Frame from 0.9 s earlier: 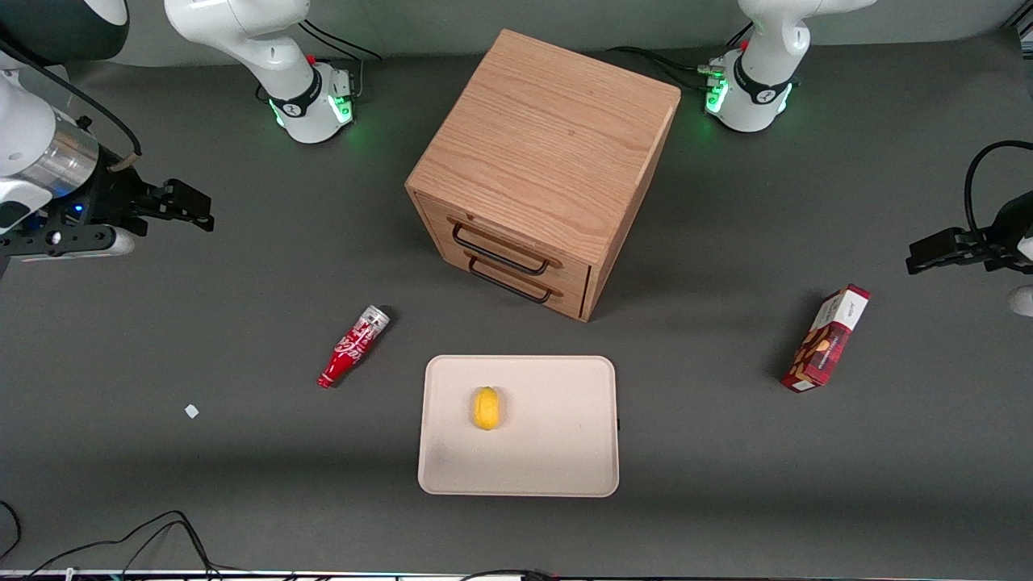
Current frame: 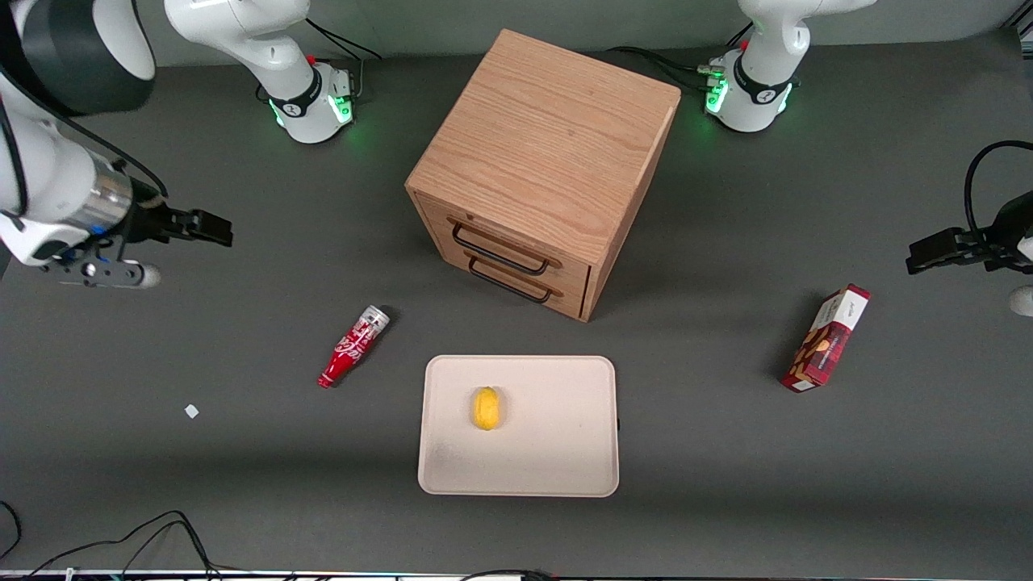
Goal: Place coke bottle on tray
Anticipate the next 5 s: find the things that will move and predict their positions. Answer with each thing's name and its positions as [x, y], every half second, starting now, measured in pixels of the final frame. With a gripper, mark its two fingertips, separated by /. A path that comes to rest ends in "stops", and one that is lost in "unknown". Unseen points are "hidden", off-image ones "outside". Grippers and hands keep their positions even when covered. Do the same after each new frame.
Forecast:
red coke bottle: [355, 344] [355, 344] [355, 344] [355, 344] [355, 344] [355, 344] [355, 345] [354, 347] [318, 328] [269, 291] [261, 292]
gripper: [173, 238]/[230, 241] [249, 286]/[294, 299] [303, 311]/[339, 332] [340, 326]/[371, 348] [345, 328]/[375, 350] [345, 329]/[376, 350] [353, 335]/[370, 347] [353, 335]/[370, 348] [319, 319]/[338, 333] [264, 274]/[288, 288] [239, 261]/[266, 275]

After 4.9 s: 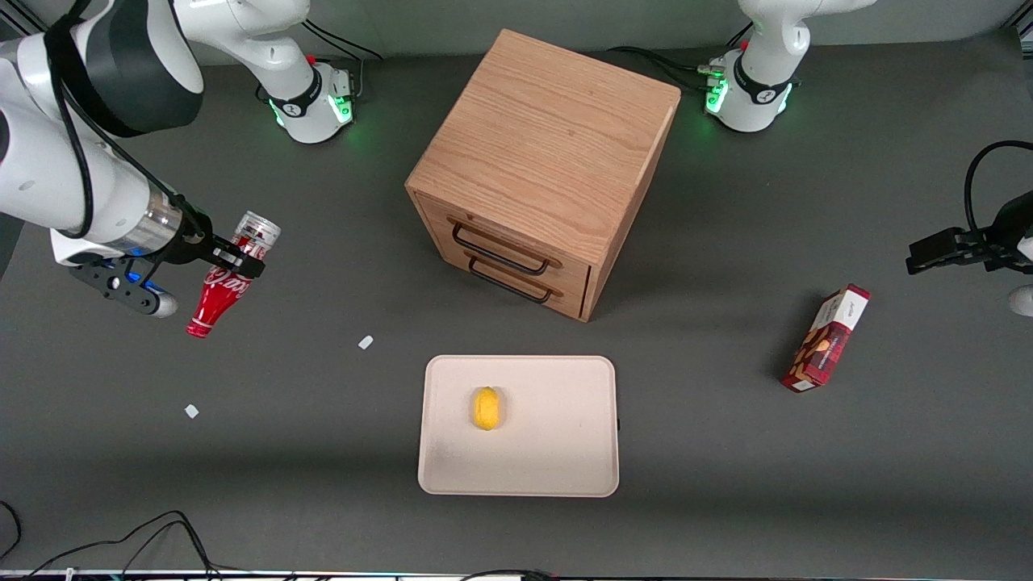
red coke bottle: [234, 271] [327, 345] [396, 401] [426, 423] [433, 426] [433, 426] [441, 426] [457, 426] stops
gripper: [233, 257]/[260, 271] [322, 321]/[348, 334] [395, 395]/[420, 405] [420, 411]/[445, 414] [422, 416]/[446, 418] [422, 415]/[446, 417] [412, 416]/[455, 419] [411, 418]/[455, 423] [388, 385]/[434, 392] [306, 309]/[355, 316] [212, 237]/[266, 241]

